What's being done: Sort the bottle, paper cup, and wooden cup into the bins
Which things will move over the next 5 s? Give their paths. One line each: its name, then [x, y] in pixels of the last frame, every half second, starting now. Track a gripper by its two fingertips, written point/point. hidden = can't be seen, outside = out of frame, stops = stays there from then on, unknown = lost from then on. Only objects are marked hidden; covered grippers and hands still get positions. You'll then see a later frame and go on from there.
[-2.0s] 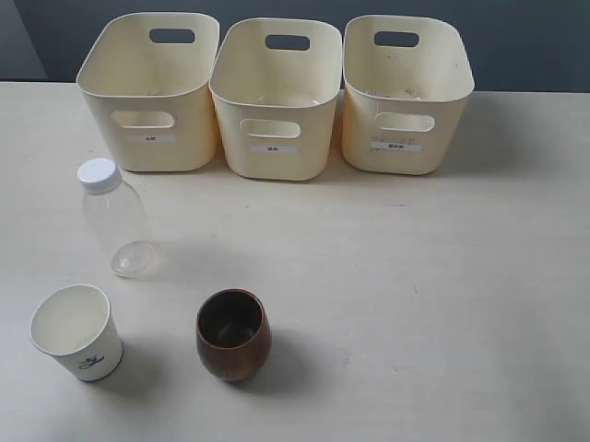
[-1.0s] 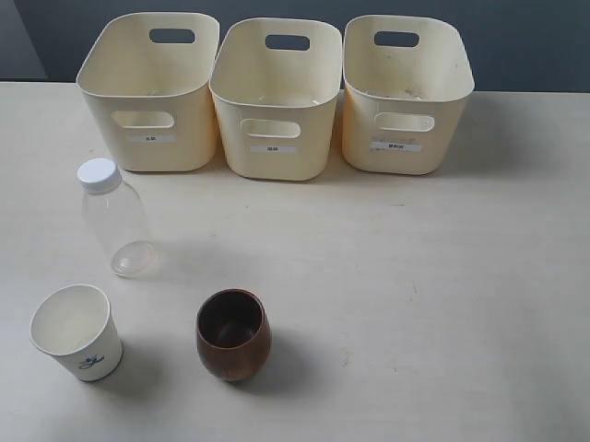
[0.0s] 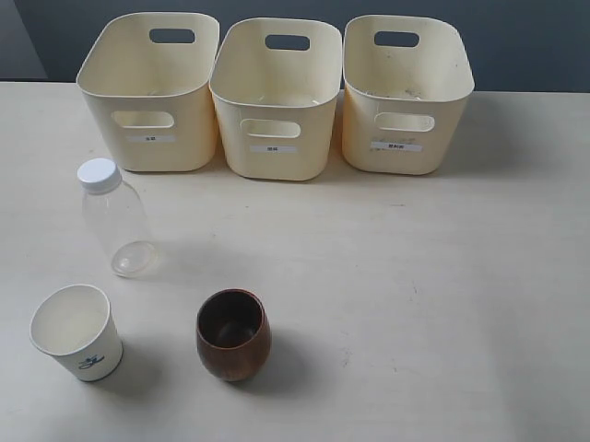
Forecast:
robot's right gripper: outside outside outside outside outside [571, 243]/[571, 243] [439, 255]/[439, 255] [334, 235]/[334, 235] [237, 277]/[237, 277] [239, 263]/[242, 261] [214, 277]/[256, 254]

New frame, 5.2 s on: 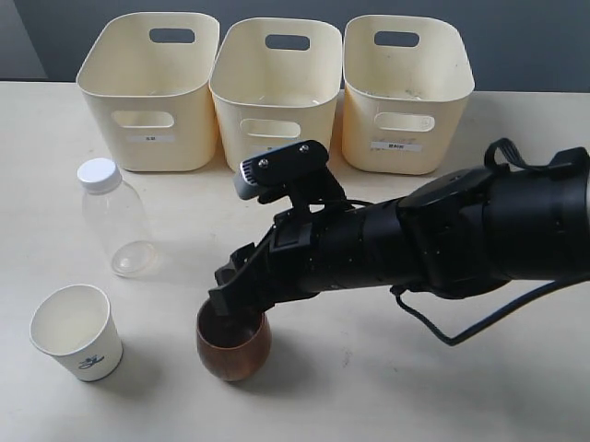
brown wooden cup: [233, 335] [233, 335] [234, 337] [168, 156] [126, 31] [147, 57] hidden hidden hidden [183, 76] [183, 76]
robot's right gripper: [216, 282]/[257, 259] [237, 314]/[278, 291] [255, 334]/[269, 327] [180, 114]/[188, 112] [142, 3]/[150, 2] [153, 36]/[177, 31] [146, 33]/[178, 29] outside outside [136, 13]/[136, 13] [146, 107]/[147, 107]

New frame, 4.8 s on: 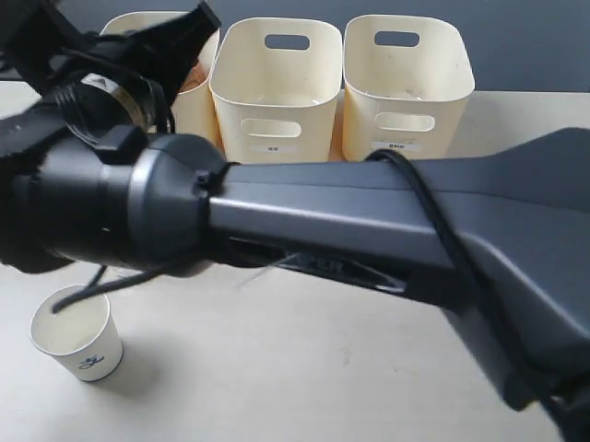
clear plastic bottle with white cap: [117, 218] [117, 218] [117, 218] [117, 218] [117, 218] [117, 218] [117, 218] [117, 218] [119, 218] [129, 213] [164, 196]
robot's right gripper: [160, 57]/[160, 57] [137, 112]/[137, 112] [134, 160]/[135, 160] [122, 157]/[127, 153] [64, 191]/[159, 134] [60, 194]/[153, 138] [40, 188]/[133, 137] [59, 175]/[149, 133] [61, 180]/[147, 141] [89, 170]/[131, 152] [123, 143]/[167, 129]

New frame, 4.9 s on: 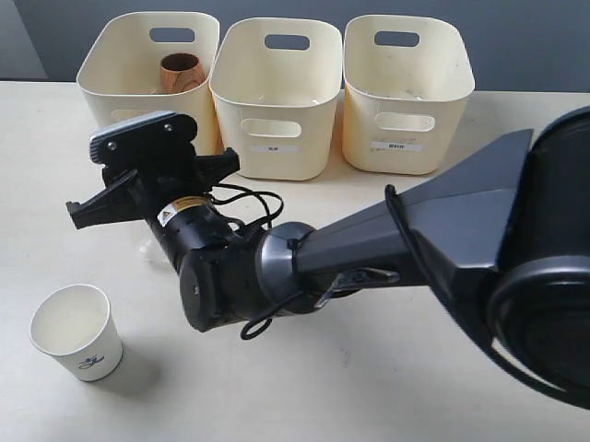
clear plastic bottle with white cap: [146, 205] [239, 156] [334, 106] [435, 53] [415, 47] [392, 55] [383, 80] [389, 99] hidden hidden [389, 99]
robot's right gripper: [110, 155]/[153, 141] [227, 101]/[275, 91] [333, 33]/[389, 26] outside outside outside outside [274, 53]/[338, 44] [96, 198]/[175, 152] [62, 247]/[151, 206] [79, 283]/[161, 255]

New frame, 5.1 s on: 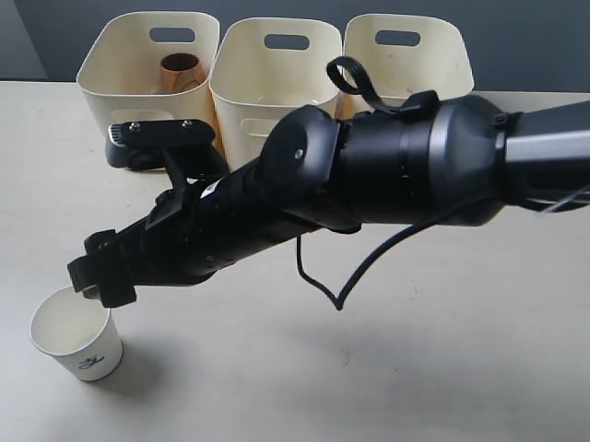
white paper cup: [77, 332] [77, 332] [77, 332] [77, 332] [77, 332] [77, 332] [77, 332] [77, 332] [79, 332] [81, 337] [85, 272]
robot's right gripper: [80, 285]/[162, 259] [83, 304]/[163, 281] [63, 307]/[146, 281] [62, 304]/[146, 281] [74, 316]/[155, 294] [71, 320]/[152, 299] [70, 323]/[137, 304] [70, 318]/[140, 299] [78, 327]/[145, 307] [103, 313]/[105, 312] [92, 274]/[94, 273]

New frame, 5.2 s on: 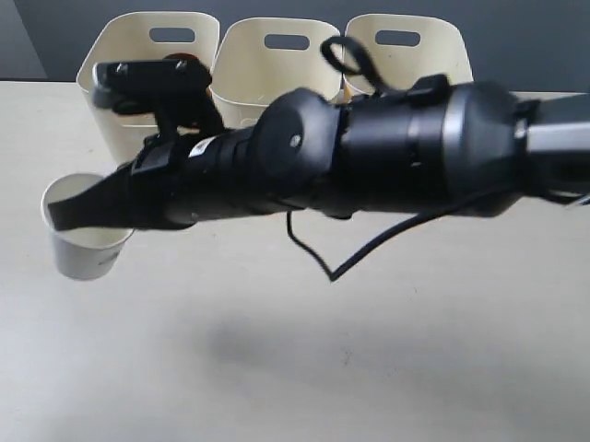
white paper cup: [88, 226] [181, 92] [228, 71] [269, 62] [288, 95] [302, 91] stops
robot's right gripper: [111, 204]/[113, 203] [206, 73]/[207, 73] outside [287, 43]/[288, 43] [257, 57]/[295, 59] outside outside outside [587, 136]/outside [576, 194]/outside outside

